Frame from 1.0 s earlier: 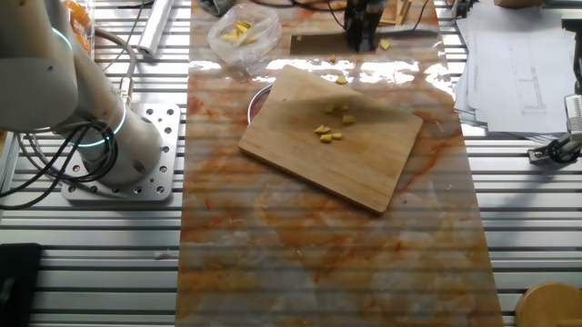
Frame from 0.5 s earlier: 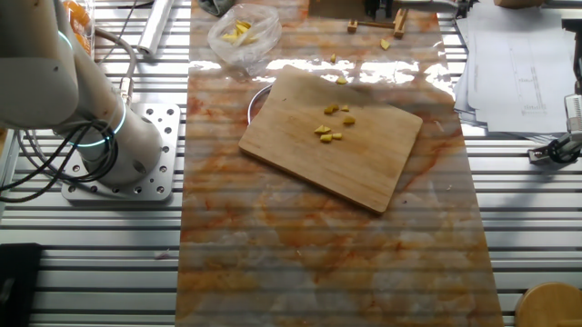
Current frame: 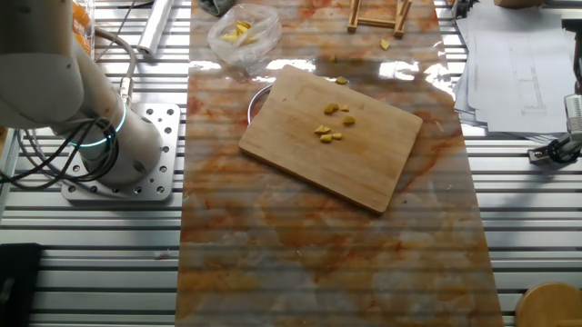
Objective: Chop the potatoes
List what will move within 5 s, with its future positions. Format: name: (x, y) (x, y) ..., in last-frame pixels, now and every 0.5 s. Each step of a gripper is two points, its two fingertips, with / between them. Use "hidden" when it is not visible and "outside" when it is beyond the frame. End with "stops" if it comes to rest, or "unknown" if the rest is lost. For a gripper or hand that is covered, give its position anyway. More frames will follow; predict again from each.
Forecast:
steel cleaver: hidden hidden hidden hidden (384, 1) (384, 2) (386, 4) (389, 6) (392, 7) stops
gripper: outside outside outside outside (386, 5)/(386, 6) (388, 12)/(388, 13) (388, 15)/(388, 15) (388, 19)/(388, 19) (388, 21)/(389, 22) (388, 15)/(389, 21) (388, 9)/(389, 20)

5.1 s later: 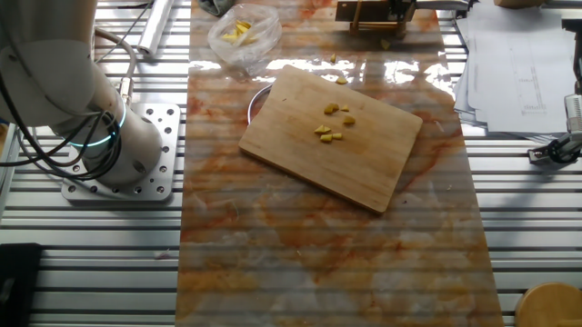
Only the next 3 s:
gripper: (389, 9)/(389, 20) (389, 9)/(390, 20) (389, 9)/(389, 20) (389, 9)/(389, 20) (382, 4)/(383, 12) (369, 15)/(370, 22) (338, 47)/(338, 47)

